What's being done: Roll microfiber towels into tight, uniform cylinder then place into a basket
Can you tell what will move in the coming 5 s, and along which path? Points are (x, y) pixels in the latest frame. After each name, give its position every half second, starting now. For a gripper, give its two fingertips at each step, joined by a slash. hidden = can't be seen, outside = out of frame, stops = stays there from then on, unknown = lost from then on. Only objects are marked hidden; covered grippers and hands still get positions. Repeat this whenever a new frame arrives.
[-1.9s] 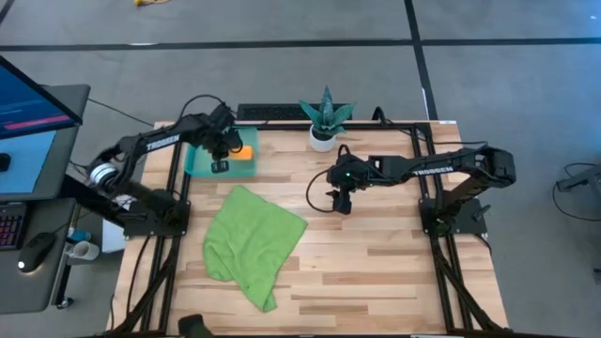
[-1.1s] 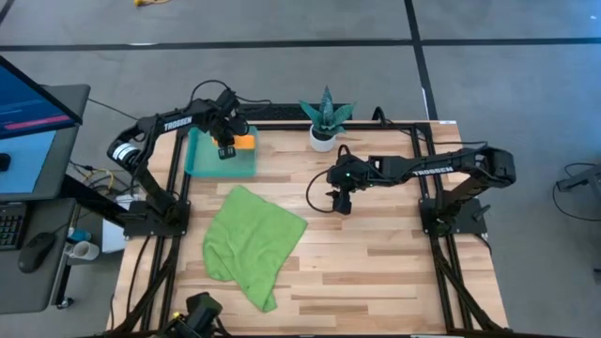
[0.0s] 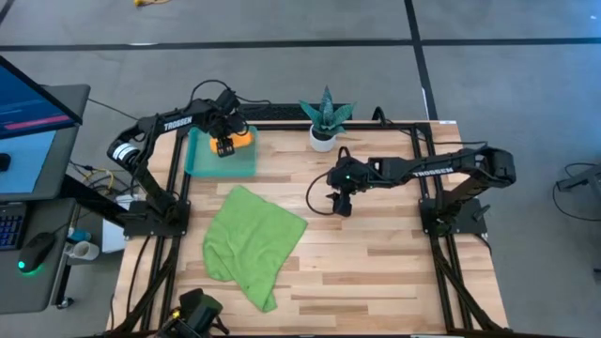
robot's left gripper: (225, 133)/(228, 144) (231, 128)/(233, 137) (257, 148)/(258, 157) (267, 191)/(266, 201) (250, 202)/(252, 212) (231, 195)/(236, 202) (226, 191)/(233, 196) (229, 191)/(237, 196) (244, 193)/(251, 199) (259, 194)/(264, 201) (254, 196)/(259, 205)
robot's right gripper: (326, 197)/(328, 185) (326, 198)/(328, 186) (323, 209)/(324, 196) (319, 224)/(320, 210) (311, 226)/(312, 212) (305, 225)/(308, 212) (296, 232)/(300, 221) (295, 238)/(299, 227) (301, 238)/(304, 227) (293, 236)/(295, 225) (293, 244)/(295, 235)

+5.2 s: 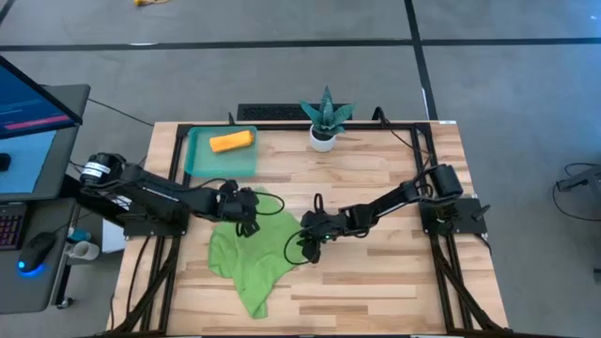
green microfiber towel: (256, 248) (266, 248) (284, 251) (295, 255) (298, 255) (299, 256) (299, 256) (300, 256) (300, 256) (298, 256) (295, 258)
robot's left gripper: (253, 202)/(257, 211) (253, 210)/(257, 220) (251, 223)/(255, 233) (244, 234)/(250, 242) (252, 240)/(258, 247) (252, 240)/(255, 244) (255, 246)/(255, 246) (253, 241)/(253, 241) (253, 241)/(253, 241) (253, 240)/(253, 240) (243, 238)/(243, 238)
robot's right gripper: (297, 244)/(300, 236) (311, 244)/(313, 240) (337, 255)/(338, 253) (343, 264)/(344, 262) (341, 258)/(342, 257) (337, 249)/(338, 247) (326, 227)/(326, 225) (313, 211)/(314, 204) (311, 205)/(312, 195) (314, 206)/(316, 198) (319, 215)/(320, 214)

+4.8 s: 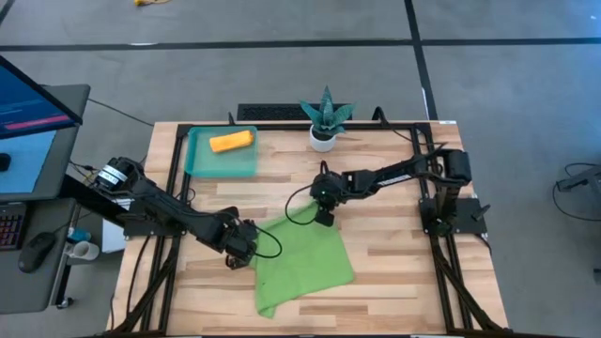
green microfiber towel: (297, 256) (292, 260) (291, 262) (291, 262) (291, 263) (286, 269) (285, 272) (283, 275) (285, 273) (295, 254) (301, 235)
robot's left gripper: (245, 240)/(245, 240) (248, 232)/(248, 232) (248, 231)/(249, 233) (250, 223)/(252, 229) (246, 228)/(248, 233) (236, 238)/(238, 243) (228, 241)/(230, 247) (229, 245)/(229, 246) (226, 235)/(226, 235) (227, 230)/(227, 230) (240, 217)/(240, 217)
robot's right gripper: (319, 209)/(319, 207) (319, 223)/(320, 222) (322, 227)/(322, 226) (322, 226)/(322, 225) (322, 226)/(322, 226) (323, 226)/(323, 226) (324, 227)/(324, 226) (326, 230)/(326, 229) (334, 232)/(334, 232) (350, 225)/(350, 224) (361, 198)/(361, 198)

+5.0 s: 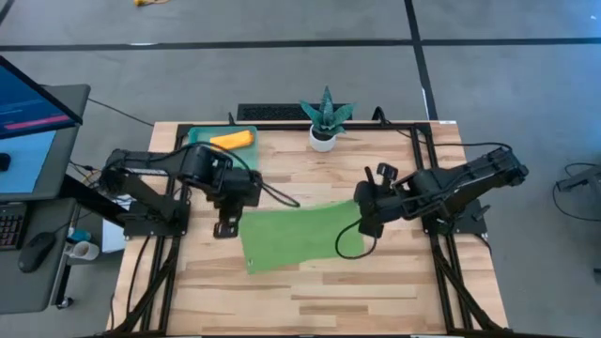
green microfiber towel: (301, 235) (302, 184) (309, 190) (309, 231) (311, 235) (311, 233) (308, 236) (306, 239) stops
robot's left gripper: (240, 217)/(240, 217) (244, 154)/(244, 154) (245, 183)/(245, 183) (244, 209)/(244, 209) (242, 208)/(242, 208) (250, 197)/(250, 197) (249, 202)/(249, 202) (245, 222)/(245, 222) (247, 240)/(247, 240) (246, 250)/(246, 250) (244, 253)/(244, 253)
robot's right gripper: (361, 198)/(361, 198) (363, 170)/(363, 170) (360, 186)/(360, 185) (368, 203)/(368, 203) (375, 215)/(375, 215) (366, 207)/(366, 207) (360, 208)/(360, 208) (356, 224)/(356, 224) (356, 235)/(356, 235) (356, 245)/(356, 244) (355, 252)/(355, 252)

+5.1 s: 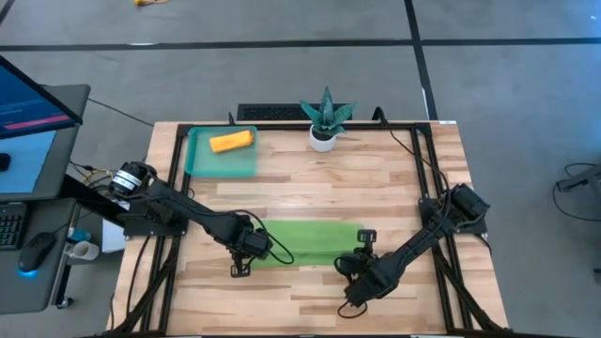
robot's left gripper: (244, 253)/(244, 253) (244, 252)/(244, 255) (245, 251)/(245, 256) (250, 247)/(249, 251) (270, 239)/(270, 244) (285, 243)/(285, 247) (279, 244)/(279, 246) (278, 258)/(278, 260) (293, 245)/(293, 248) (305, 224)/(305, 226) (308, 227)/(308, 230)
robot's right gripper: (355, 252)/(355, 252) (355, 255)/(356, 252) (365, 267)/(366, 255) (363, 248)/(366, 238) (349, 242)/(351, 236) (333, 256)/(335, 251) (340, 255)/(342, 251) (338, 227)/(338, 226) (343, 228)/(344, 228) (357, 231)/(358, 231) (358, 233)/(358, 232)

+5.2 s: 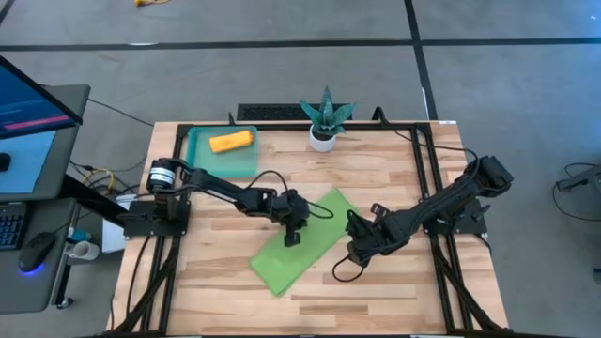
green microfiber towel: (307, 242) (301, 238) (302, 249) (302, 249) (306, 245) (305, 235) stops
robot's left gripper: (307, 224)/(307, 226) (291, 219)/(292, 221) (296, 231)/(297, 233) (280, 227)/(281, 230) (274, 228)/(275, 230) (277, 235)/(278, 237) (282, 245)/(282, 247) (284, 245)/(284, 248) (285, 244)/(285, 247) (288, 244)/(288, 250) (288, 257)/(286, 267)
robot's right gripper: (358, 233)/(358, 233) (358, 233)/(358, 232) (348, 239)/(348, 238) (321, 246)/(321, 245) (320, 250)/(321, 249) (322, 229)/(322, 229) (321, 229)/(321, 228) (333, 224)/(333, 223) (337, 242)/(337, 241) (334, 260)/(334, 258) (327, 281)/(323, 270)

